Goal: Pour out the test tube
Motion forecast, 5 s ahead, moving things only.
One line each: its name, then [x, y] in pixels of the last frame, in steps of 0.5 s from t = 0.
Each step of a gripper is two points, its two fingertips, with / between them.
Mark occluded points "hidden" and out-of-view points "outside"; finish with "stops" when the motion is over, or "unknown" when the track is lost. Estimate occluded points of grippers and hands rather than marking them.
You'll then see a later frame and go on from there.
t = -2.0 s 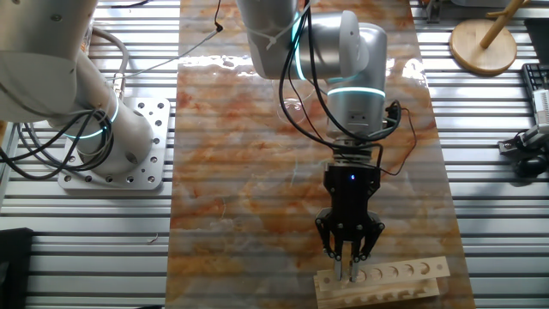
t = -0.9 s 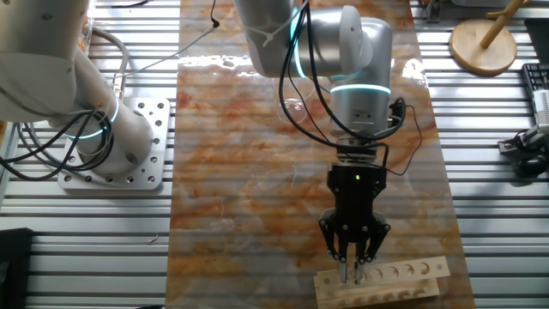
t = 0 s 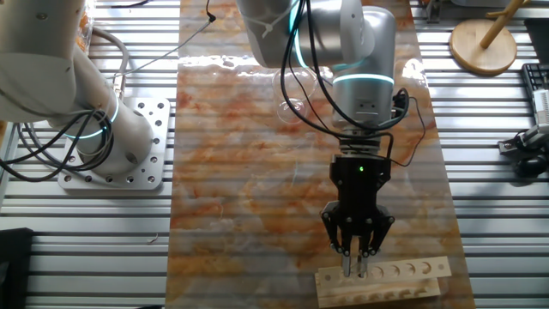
clear glass test tube: [348, 276] [349, 276] [349, 276] [349, 276] [349, 276] [349, 276] [348, 275] [345, 273] [343, 270] [341, 264] [341, 254]
gripper: [351, 274]/[358, 274] [351, 273]/[359, 273] [352, 273]/[360, 274] [352, 274]/[360, 274] [352, 274]/[360, 274] [352, 274]/[360, 274] [351, 273]/[359, 273] [348, 271]/[356, 271] [347, 266]/[355, 266] [344, 261]/[352, 260] [343, 252]/[351, 252]

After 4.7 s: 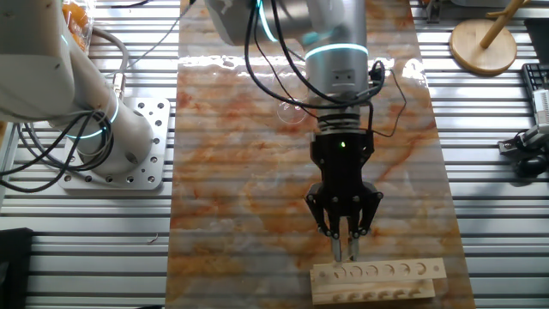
clear glass test tube: [340, 262] [342, 248] [344, 234] [345, 215] [344, 200] [347, 189] [347, 175] [343, 154] [340, 136] stops
gripper: [343, 258]/[351, 258] [343, 247]/[352, 246] [345, 234]/[354, 233] [344, 213]/[352, 213] [345, 201]/[354, 201] [345, 190]/[354, 190] [346, 180]/[355, 180] [343, 158]/[351, 158] [338, 141]/[346, 141] stops

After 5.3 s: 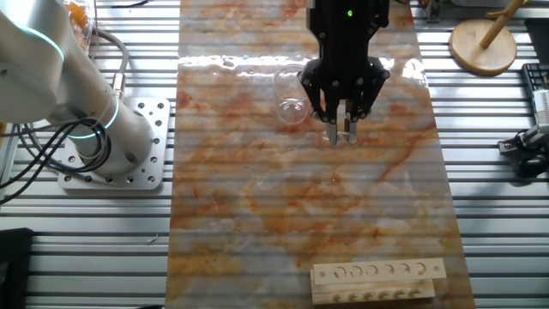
clear glass test tube: [340, 137] [337, 121] [334, 105] [328, 85] [320, 64] [314, 51] [312, 48] [312, 49] [312, 33] [308, 15] [305, 9]
gripper: [338, 141]/[346, 140] [337, 138]/[346, 137] [338, 112]/[346, 111] [326, 94]/[334, 93] [318, 71]/[326, 70] [311, 56]/[319, 56] [311, 56]/[319, 55] [311, 55]/[319, 55] [311, 38]/[319, 37] [307, 21]/[314, 20] [302, 13]/[309, 12]

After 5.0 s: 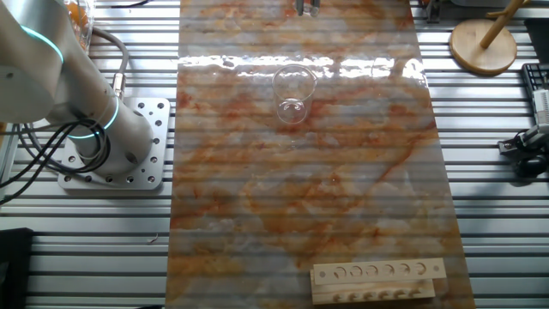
clear glass test tube: [305, 9] [303, 8] [303, 17] [304, 20] [303, 21] [303, 25] [304, 29] [304, 30] [307, 32] stops
gripper: [302, 13]/[309, 12] [299, 12]/[306, 12] [299, 22]/[306, 22] [300, 22]/[306, 22] [299, 24]/[306, 23] [300, 28]/[306, 27] [300, 32]/[306, 32] [300, 31]/[306, 31] [306, 31]/[312, 30] [304, 33]/[311, 32] [306, 35]/[313, 35]

